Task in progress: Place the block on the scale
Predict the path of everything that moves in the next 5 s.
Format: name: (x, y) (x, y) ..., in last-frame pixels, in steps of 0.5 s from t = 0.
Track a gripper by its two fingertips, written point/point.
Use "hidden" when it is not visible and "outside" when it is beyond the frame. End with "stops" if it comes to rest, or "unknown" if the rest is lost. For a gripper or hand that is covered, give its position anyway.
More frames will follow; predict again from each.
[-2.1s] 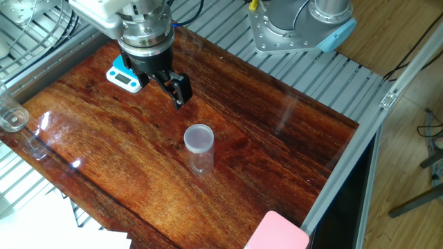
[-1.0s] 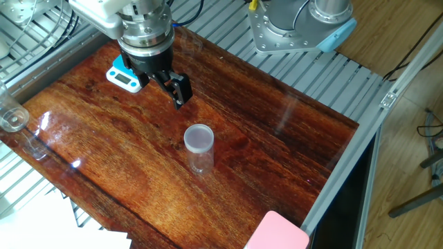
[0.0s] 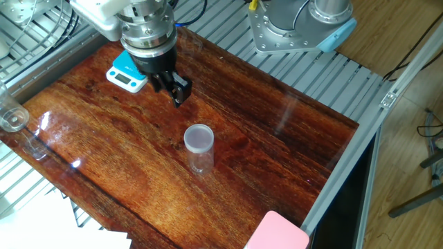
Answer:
gripper: (170, 97)/(169, 97) (177, 97)/(177, 97) (178, 99)/(177, 98) (177, 99)/(177, 99) (175, 100)/(175, 100) (176, 102)/(175, 102) (171, 102)/(170, 101) (172, 103)/(169, 102) (192, 112)/(174, 103) (212, 122)/(186, 111) (216, 125)/(186, 114)

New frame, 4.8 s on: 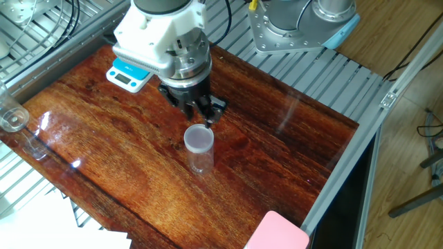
clear plastic jar with white lid: (200, 149) (200, 149) (200, 149) (200, 149) (200, 149) (199, 149) (197, 148) (191, 143) (176, 129) (167, 118) (167, 118)
gripper: (214, 124)/(187, 113) (217, 127)/(186, 116) (218, 135)/(186, 125) (216, 143)/(184, 134) (214, 147)/(182, 138) (212, 149)/(183, 141) (207, 150)/(188, 144) (198, 146)/(188, 141) (180, 124)/(169, 120) (168, 105)/(158, 102) (155, 101)/(150, 98)

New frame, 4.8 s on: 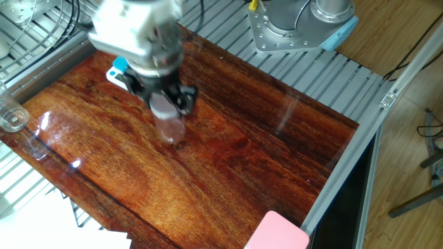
clear plastic jar with white lid: (167, 118) (167, 118) (137, 81) (116, 57) (115, 48) (114, 42) (114, 42) (119, 40) (123, 38) (127, 37) (126, 39)
gripper: (158, 102)/(154, 100) (132, 78)/(127, 76) (117, 51)/(112, 50) (113, 39)/(110, 37) (111, 30)/(108, 29) (115, 31)/(112, 30) (119, 34)/(116, 33) (121, 35)/(118, 34) (126, 30)/(124, 29) (126, 34)/(123, 33) (125, 37)/(122, 36)

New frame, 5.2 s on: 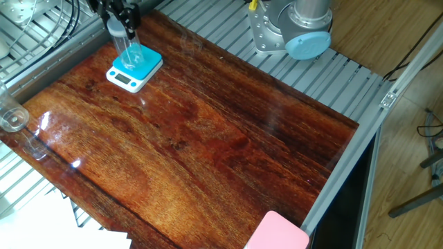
gripper: (125, 39)/(122, 38) (126, 41)/(123, 40) (130, 44)/(121, 40) (133, 46)/(121, 41) (133, 44)/(120, 40) (133, 43)/(120, 38) (134, 43)/(119, 37) (135, 43)/(117, 36) stops

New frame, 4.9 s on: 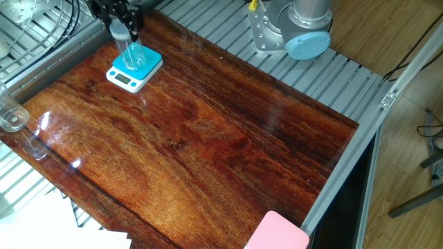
gripper: (137, 43)/(115, 36) (139, 42)/(114, 35) (140, 41)/(115, 35) (142, 41)/(117, 35) (140, 35)/(116, 29) (137, 24)/(116, 17) (121, 20)/(114, 17) (113, 20)/(113, 20) (116, 19)/(116, 19) (138, 21)/(138, 21) (154, 33)/(154, 33)

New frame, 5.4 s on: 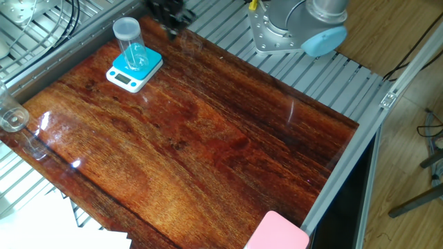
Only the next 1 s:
gripper: (171, 39)/(171, 39) (198, 53)/(198, 53) (194, 61)/(194, 61)

